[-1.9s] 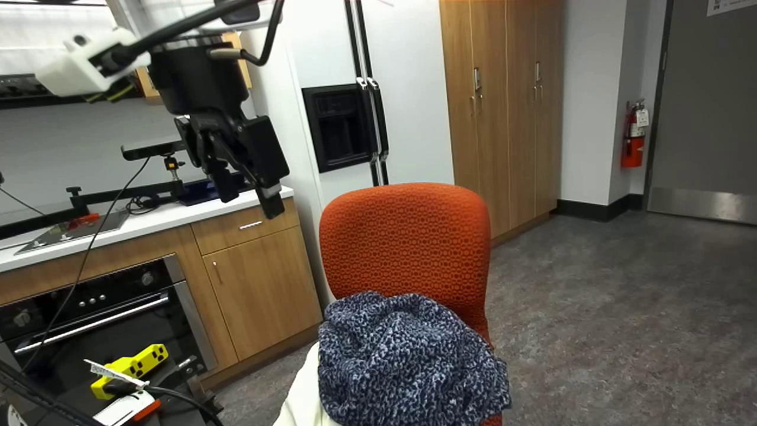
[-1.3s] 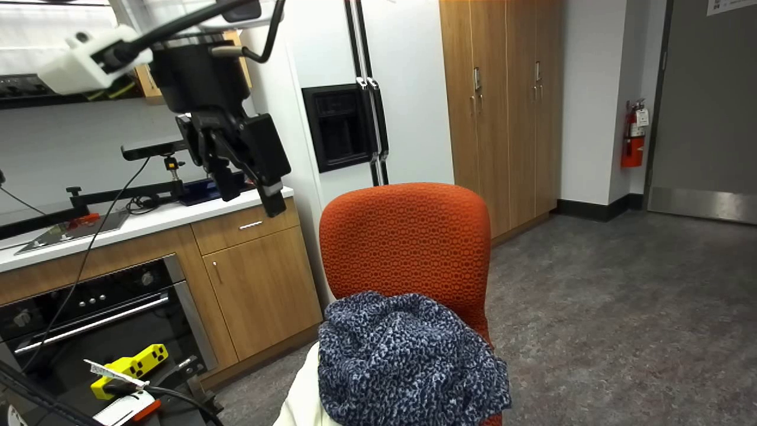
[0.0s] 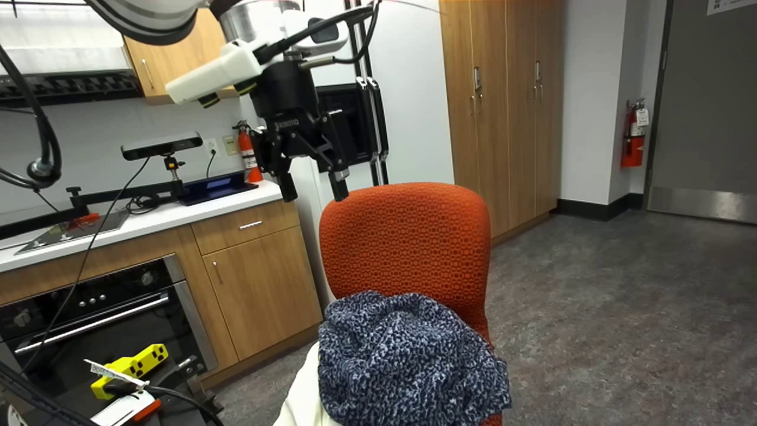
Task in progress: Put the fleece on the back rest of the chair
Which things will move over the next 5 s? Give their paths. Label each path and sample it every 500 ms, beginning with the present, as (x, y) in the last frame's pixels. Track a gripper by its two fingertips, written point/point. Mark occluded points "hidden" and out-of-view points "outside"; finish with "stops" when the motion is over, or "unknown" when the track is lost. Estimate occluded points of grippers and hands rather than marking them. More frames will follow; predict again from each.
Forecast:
gripper: (342, 199)/(295, 201) (357, 230)/(312, 231) (367, 270)/(327, 269) (369, 278)/(330, 276) (369, 274)/(329, 275) (376, 263)/(341, 264) (414, 299)/(378, 295) (403, 329)/(369, 321) (404, 347)/(373, 338) (394, 331)/(382, 328) (375, 282)/(373, 282)

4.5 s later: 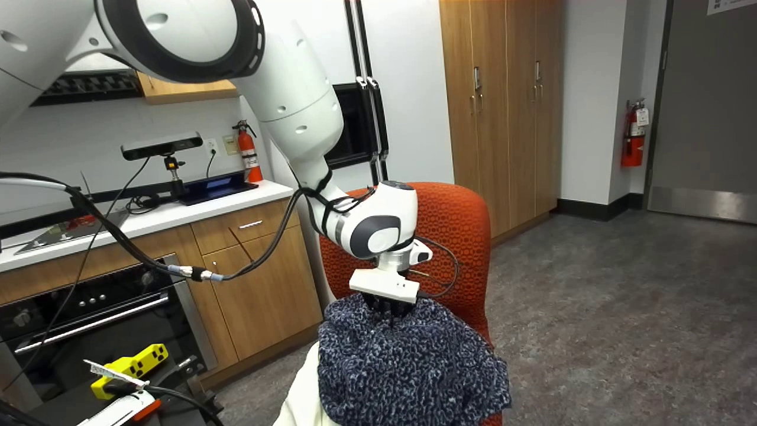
dark blue speckled fleece: (405, 361) (401, 353) (389, 330) (387, 304) (384, 276) (380, 247) (380, 237) (382, 245) (383, 254) (385, 263) (386, 267)
gripper: (392, 329)/(382, 326) (373, 278)/(371, 278) (350, 212)/(349, 211) (362, 162)/(360, 162) (350, 125)/(348, 126) (342, 86)/(341, 86) (334, 74)/(333, 75) (367, 112)/(366, 113) (384, 133)/(372, 143) (373, 128)/(354, 145) (353, 120)/(335, 137)

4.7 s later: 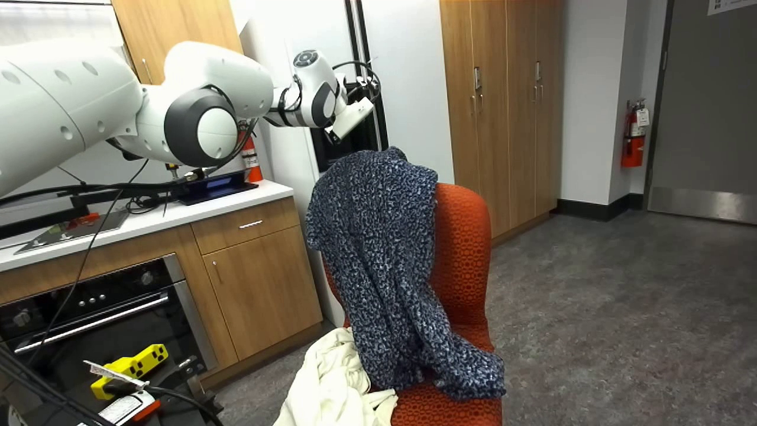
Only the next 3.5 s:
gripper: (363, 127)/(345, 144) (347, 108)/(329, 126) (347, 98)/(327, 116) (343, 104)/(320, 120) (354, 89)/(329, 106) (361, 74)/(335, 93) stops

